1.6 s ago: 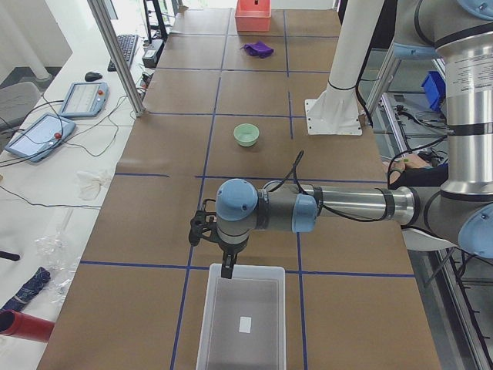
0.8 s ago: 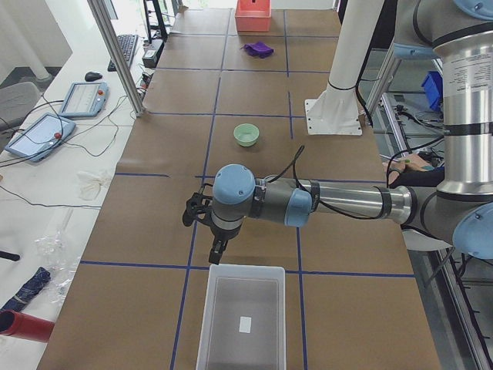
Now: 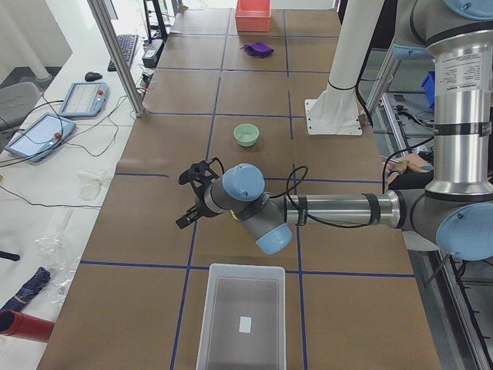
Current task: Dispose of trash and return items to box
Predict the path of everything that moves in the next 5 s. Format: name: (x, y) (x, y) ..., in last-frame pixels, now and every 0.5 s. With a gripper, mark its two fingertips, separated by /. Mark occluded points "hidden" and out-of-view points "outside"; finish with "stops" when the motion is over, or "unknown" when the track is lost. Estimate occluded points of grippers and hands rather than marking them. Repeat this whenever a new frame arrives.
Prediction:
yellow cup: (238, 207) (238, 207) (238, 207) (238, 207) (238, 207) (238, 214) (238, 223) (239, 241) (245, 285) (248, 288) (251, 291)
robot's left gripper: (182, 221)/(204, 205) (202, 216)/(219, 199) (221, 216)/(228, 197) (229, 219)/(233, 206) (236, 218)/(239, 207) (239, 211)/(239, 211) (238, 213)/(238, 213) (229, 243)/(229, 243) (235, 286)/(236, 286) (235, 287)/(236, 286) (245, 291)/(246, 291)

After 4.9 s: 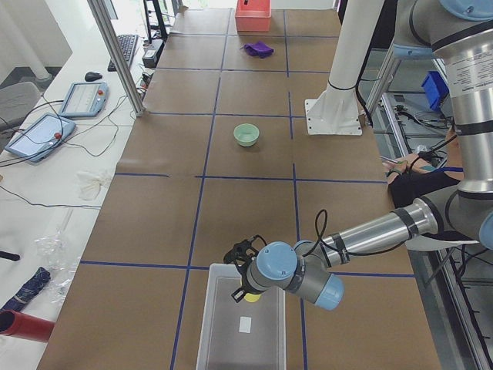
purple cloth: (258, 49) (258, 49) (258, 49) (258, 49) (258, 49) (258, 49) (256, 39) (253, 26) (251, 13) stops
robot's left gripper: (244, 290)/(244, 290) (246, 291)/(251, 287) (226, 280)/(247, 263) (208, 253)/(230, 237) (203, 246)/(225, 230) (201, 244)/(224, 229) (201, 245)/(224, 230) (201, 245)/(224, 230) (201, 244)/(223, 228) (200, 240)/(221, 223) (196, 222)/(215, 204)
robot's right gripper: (246, 7)/(242, 1) (246, 7)/(242, 1) (245, 8)/(241, 3) (247, 23)/(243, 18) (255, 49)/(252, 41) (261, 57)/(258, 49) (260, 53)/(259, 53) (255, 39)/(255, 38) (248, 6)/(248, 6) outside outside

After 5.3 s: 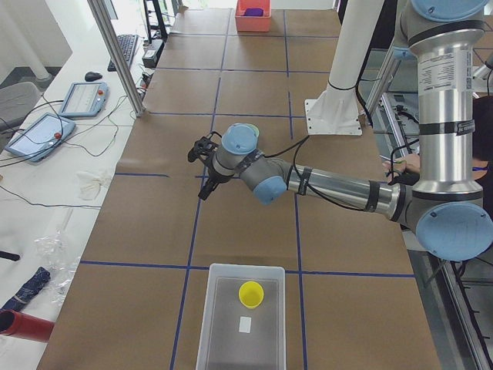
light green bowl: (246, 135) (246, 135) (246, 135) (246, 135) (246, 135) (238, 140) (227, 147) (224, 182) (231, 249) (239, 315) (238, 338)
robot's left gripper: (204, 197)/(219, 178) (222, 162)/(229, 143) (238, 143)/(239, 127) (249, 148)/(246, 137) (250, 149)/(248, 142) (247, 133)/(247, 133) (224, 136)/(224, 135) (199, 198)/(200, 197) (198, 284)/(198, 284) (222, 339)/(223, 338) (234, 343)/(235, 341)

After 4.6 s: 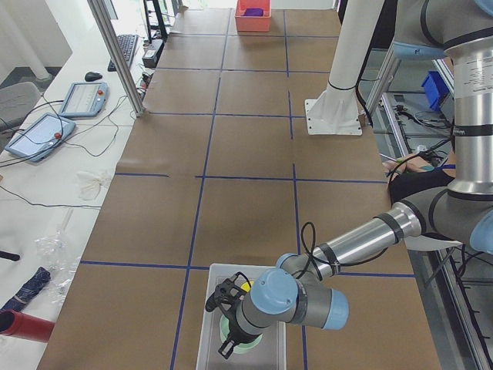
light green bowl: (240, 332) (238, 339) (235, 347) stops
robot's left gripper: (227, 344)/(228, 343) (233, 343)/(238, 336) (215, 328)/(232, 306) (194, 271)/(211, 247) (222, 274)/(233, 247) (239, 280)/(247, 252) (237, 271)/(245, 244) stops
robot's right gripper: (253, 0)/outside (253, 0)/outside (253, 0)/outside (253, 0)/outside (254, 0)/outside (254, 1)/outside (254, 2)/outside (254, 4)/outside (255, 7)/outside (257, 11)/(256, 4) (258, 11)/(257, 5)

